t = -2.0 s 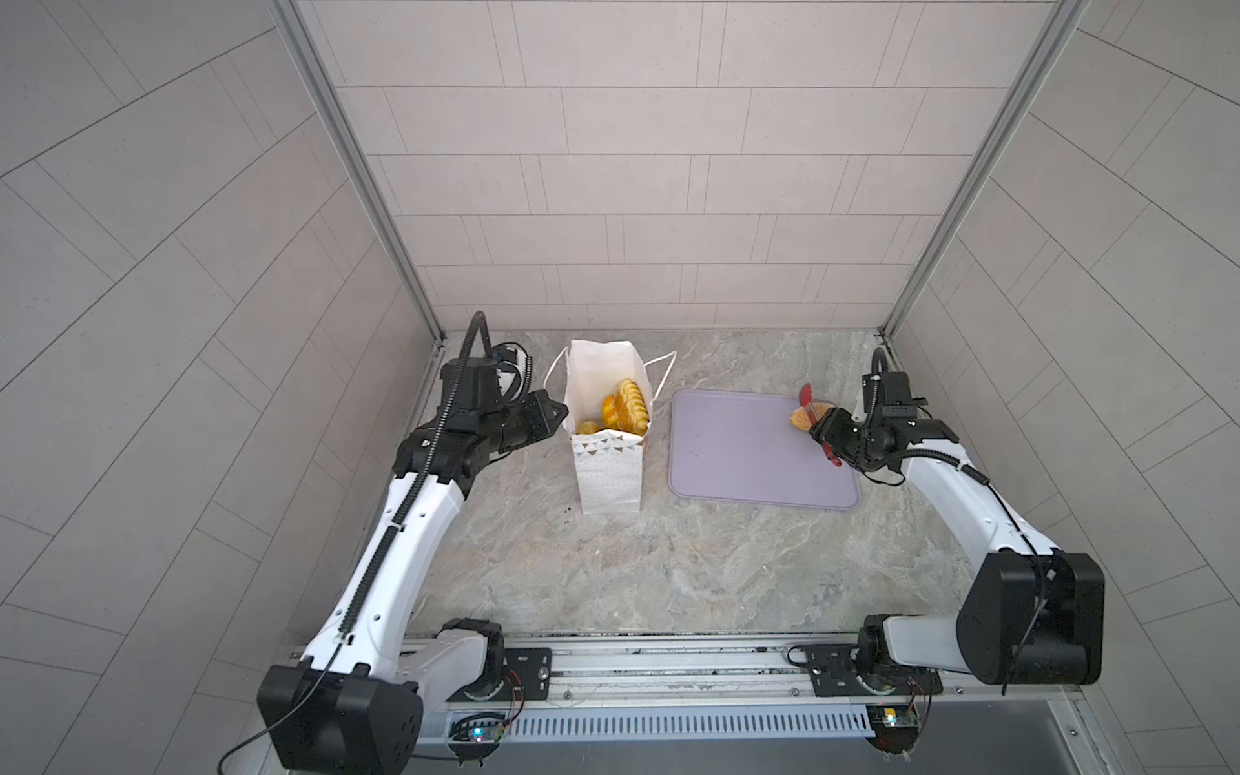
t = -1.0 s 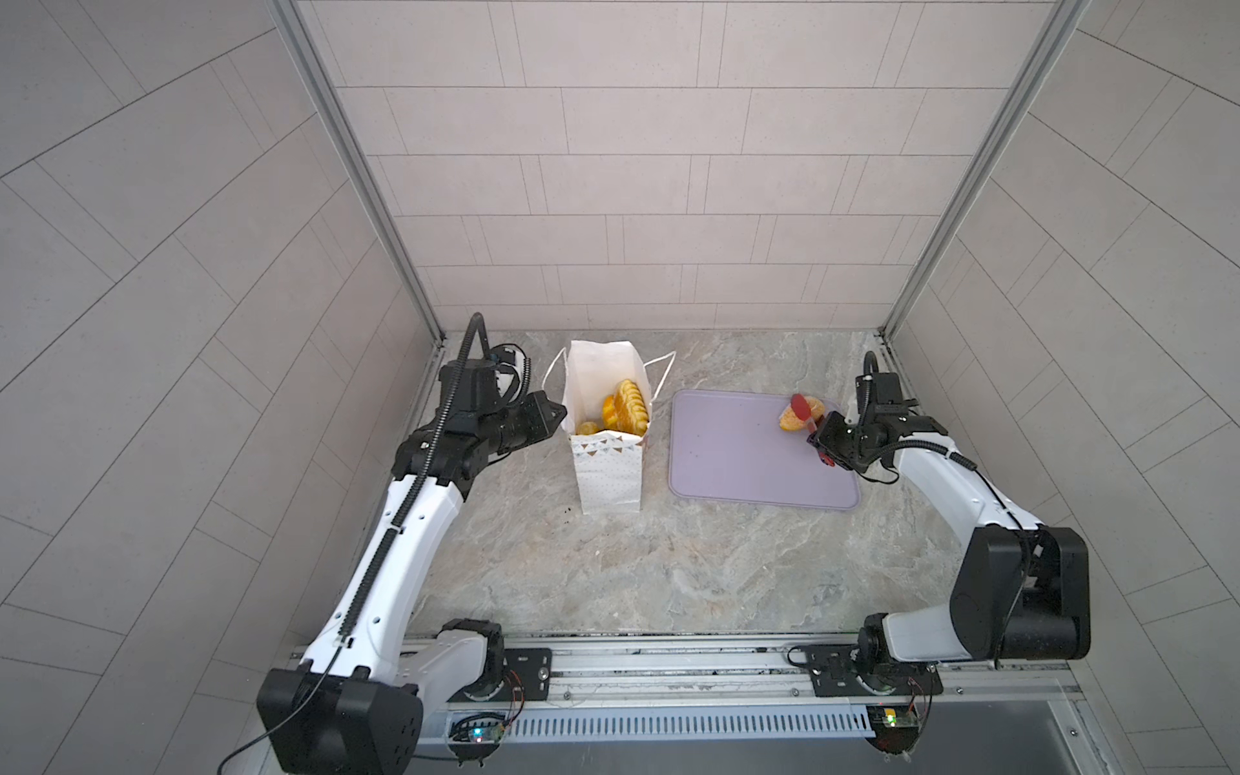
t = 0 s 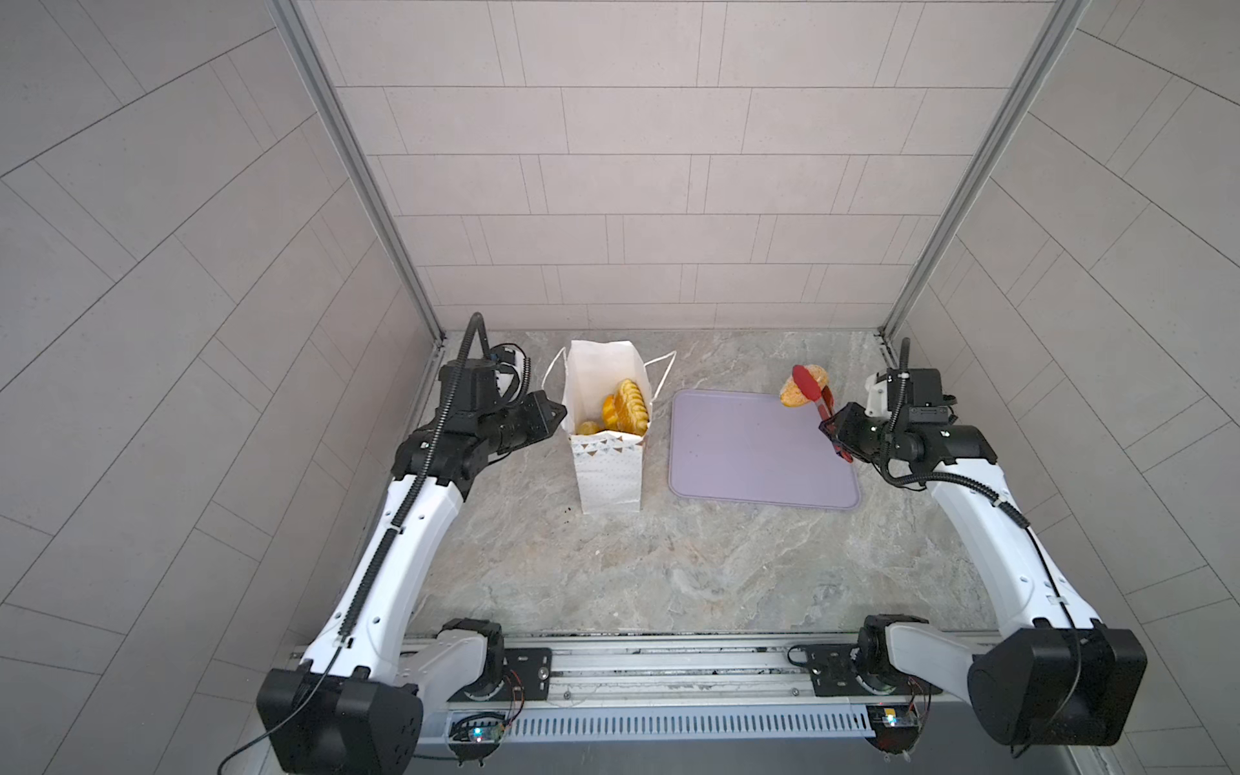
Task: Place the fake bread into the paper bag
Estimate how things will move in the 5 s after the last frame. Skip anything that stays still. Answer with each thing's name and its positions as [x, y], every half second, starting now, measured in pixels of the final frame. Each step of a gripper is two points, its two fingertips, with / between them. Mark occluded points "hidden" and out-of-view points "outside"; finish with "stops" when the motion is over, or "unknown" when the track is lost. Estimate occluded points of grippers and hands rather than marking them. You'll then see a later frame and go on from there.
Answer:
oval fake bread roll: [804, 386] [801, 361] [778, 343] [742, 330] [706, 317] [669, 323] [632, 342] [615, 363] [602, 384] [604, 393] [605, 395]
red-tipped tongs: [823, 407] [823, 386] [806, 373] [777, 364] [748, 356] [714, 362] [677, 379] [656, 396] [644, 410] stops
right gripper: [823, 430]/[833, 420] [825, 412]/[836, 404] [809, 400]/[821, 392] [783, 393]/[796, 384] [757, 385]/[770, 375] [726, 390]/[740, 380] [694, 404]/[707, 394] [675, 418]/[689, 406] [658, 428]/[671, 416] stops

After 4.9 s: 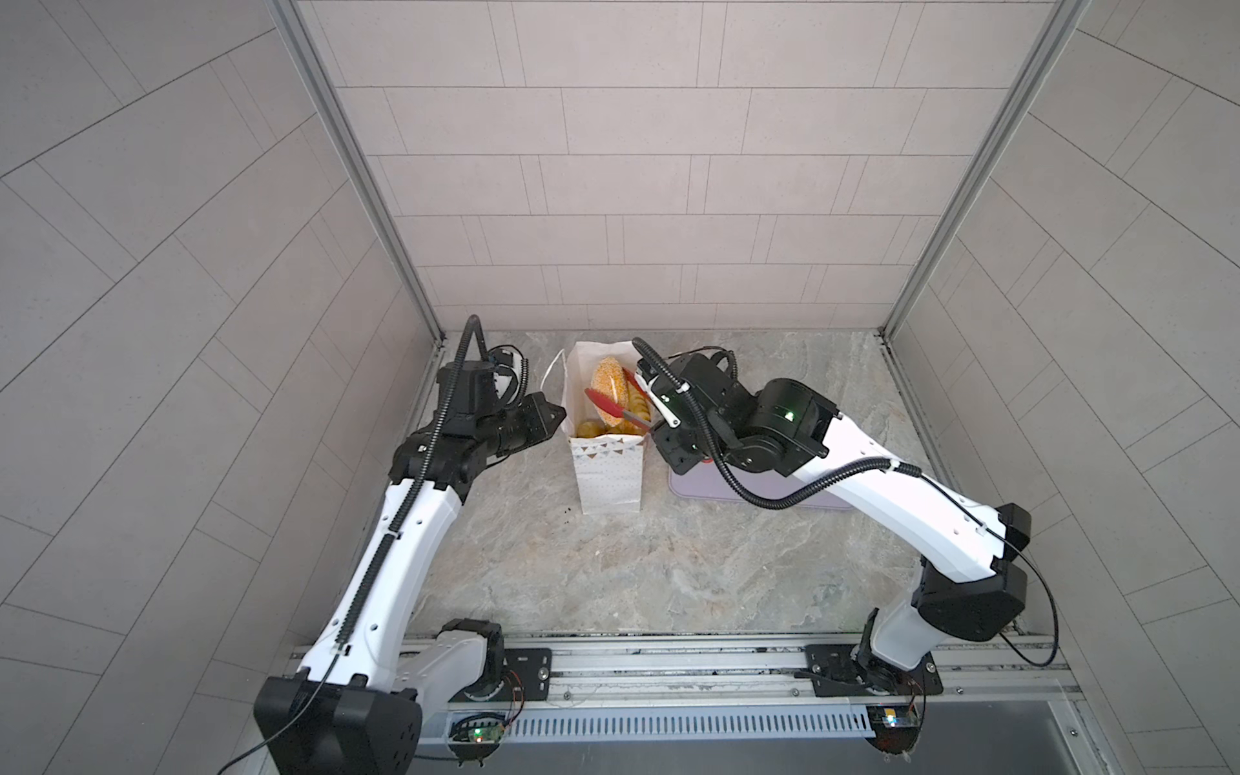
oval fake bread roll: [608, 391] [594, 411] stops
red-tipped tongs: [641, 413] [641, 408] [643, 404] [676, 370] [790, 366] [852, 380] [862, 387] [870, 395] [883, 417] [879, 422] [877, 425]
left gripper: [566, 409]/[566, 415] [566, 409]/[566, 415] [570, 400]/[577, 408] [548, 382]/[570, 393] [515, 382]/[535, 391] [494, 384]/[513, 395] [493, 381]/[518, 390] stops
right gripper: [653, 432]/[665, 418] [651, 430]/[666, 415] [651, 427]/[666, 412] [685, 403]/[704, 391] [785, 387]/[807, 382] [837, 386]/[864, 385] [846, 387]/[875, 387] [855, 395]/[885, 394] [869, 417]/[895, 415] [864, 420]/[894, 418] [857, 410]/[899, 411]

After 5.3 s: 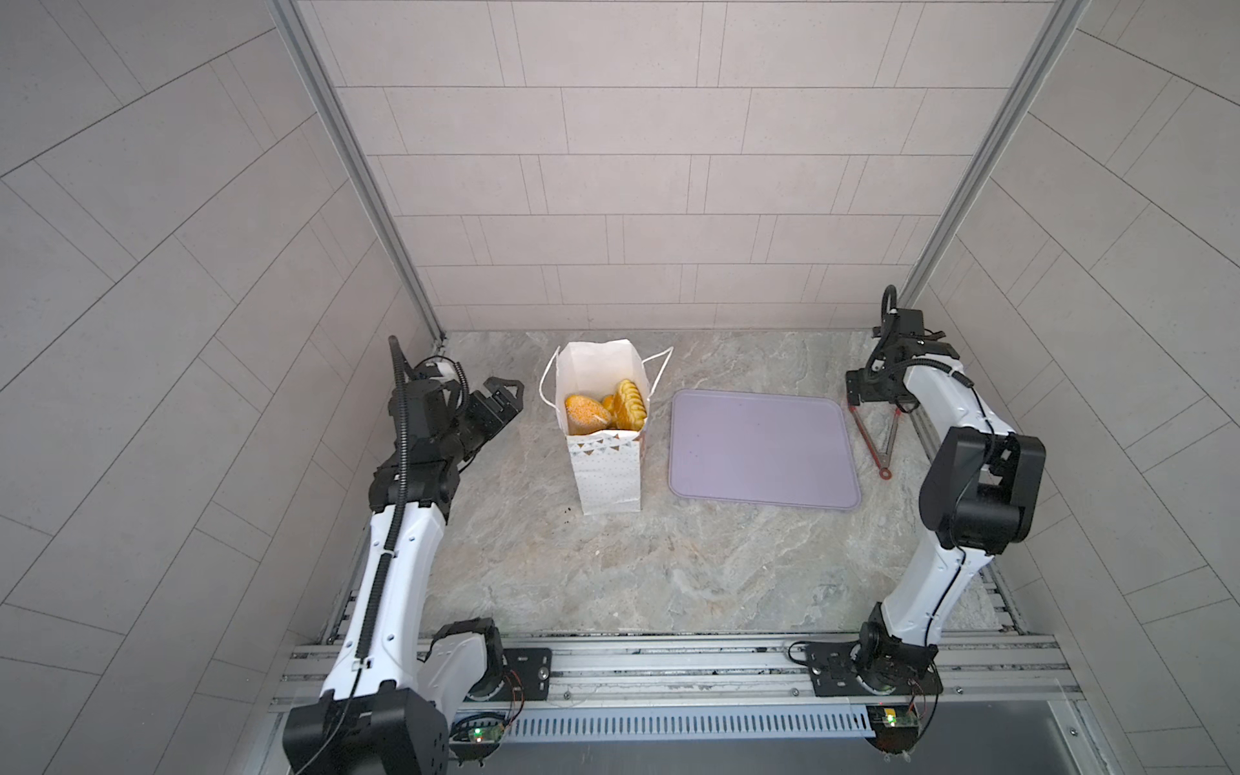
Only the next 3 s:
left gripper: [492, 378]/[523, 386] [475, 389]/[494, 401] [468, 408]/[491, 417] [482, 425]/[517, 429] [495, 431]/[535, 435] stops
right gripper: [852, 397]/[907, 401] [837, 387]/[882, 393] [834, 408]/[875, 412] [818, 448]/[856, 450] [804, 451]/[844, 453] [800, 442]/[841, 444] [800, 442]/[841, 444]

